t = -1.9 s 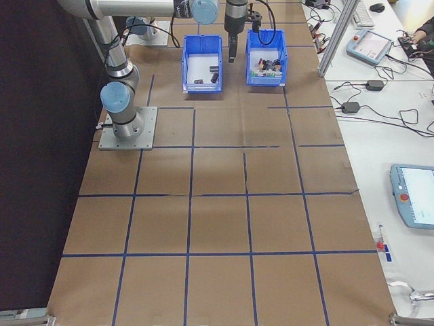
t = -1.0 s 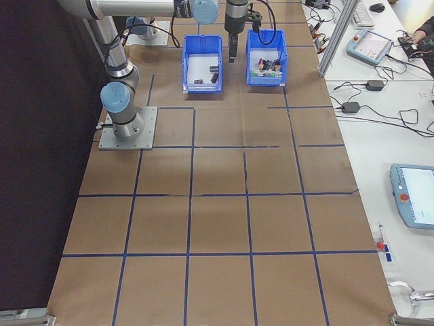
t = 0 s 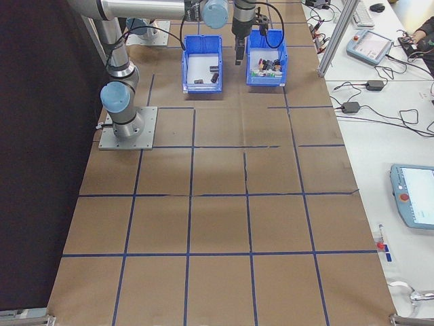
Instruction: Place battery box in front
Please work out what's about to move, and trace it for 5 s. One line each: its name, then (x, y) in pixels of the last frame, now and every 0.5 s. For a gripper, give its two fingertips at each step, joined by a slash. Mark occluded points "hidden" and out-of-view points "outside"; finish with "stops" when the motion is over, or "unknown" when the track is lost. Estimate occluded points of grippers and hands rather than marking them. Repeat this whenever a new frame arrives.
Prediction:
blue bin with black batteries: (202, 65) (202, 65) (202, 65) (202, 65) (202, 65) (202, 65) (202, 65) (202, 65) (206, 62) (223, 58) (242, 53)
blue bin with colorful buttons: (267, 59) (267, 59) (267, 59) (267, 59) (267, 59) (267, 59) (267, 59) (267, 58) (275, 57) (279, 70) (281, 86)
robot's left gripper: outside (206, 1)/(220, 9) (188, 13)/(205, 18) (179, 32)/(196, 34) (173, 44)/(189, 46) (172, 50)/(188, 51) (176, 53)/(190, 54) (184, 59)/(185, 59) (189, 57)/(189, 57) (202, 47)/(202, 47) (222, 43)/(222, 43)
robot's right gripper: (237, 51)/(238, 65) (251, 44)/(256, 56) (255, 33)/(268, 42) (247, 33)/(264, 37) (239, 42)/(255, 44) (241, 49)/(257, 49) (248, 51)/(251, 51) (251, 49)/(251, 49) (257, 47)/(257, 47) (268, 57)/(268, 57) (263, 74)/(263, 74)

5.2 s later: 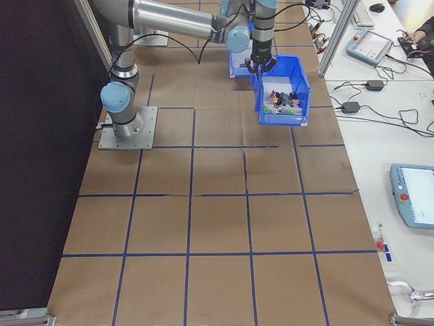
blue bin with black batteries: (248, 51) (268, 55) (276, 63) (277, 67) stops
blue bin with colorful buttons: (281, 92) (263, 101) (252, 107) (240, 108) (226, 102) (216, 91) (213, 81) (212, 74) stops
robot's left gripper: (231, 43)/(231, 43) (251, 51)/(252, 50) (252, 58)/(268, 56) (253, 51)/(269, 50) (240, 14)/(256, 17) outside/(238, 0) outside outside outside stops
robot's right gripper: (259, 79)/(259, 79) (240, 90)/(240, 90) (229, 96)/(229, 96) (219, 96)/(219, 96) (203, 93)/(203, 93) (195, 80)/(195, 80) (193, 71)/(193, 71) (195, 66)/(195, 66) (196, 65)/(196, 65) (191, 66)/(200, 65) (188, 63)/(204, 62)

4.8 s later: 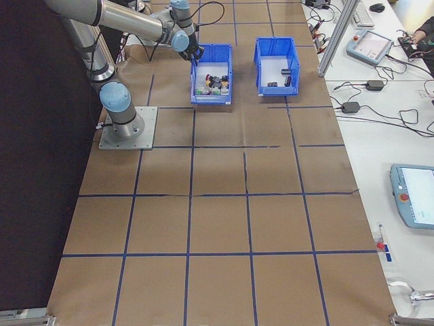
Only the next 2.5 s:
robot's right gripper: (187, 64)/(203, 63) (191, 58)/(207, 57) (202, 53)/(218, 55) (218, 52)/(232, 60) (233, 49)/(239, 62) (233, 49)/(232, 63)

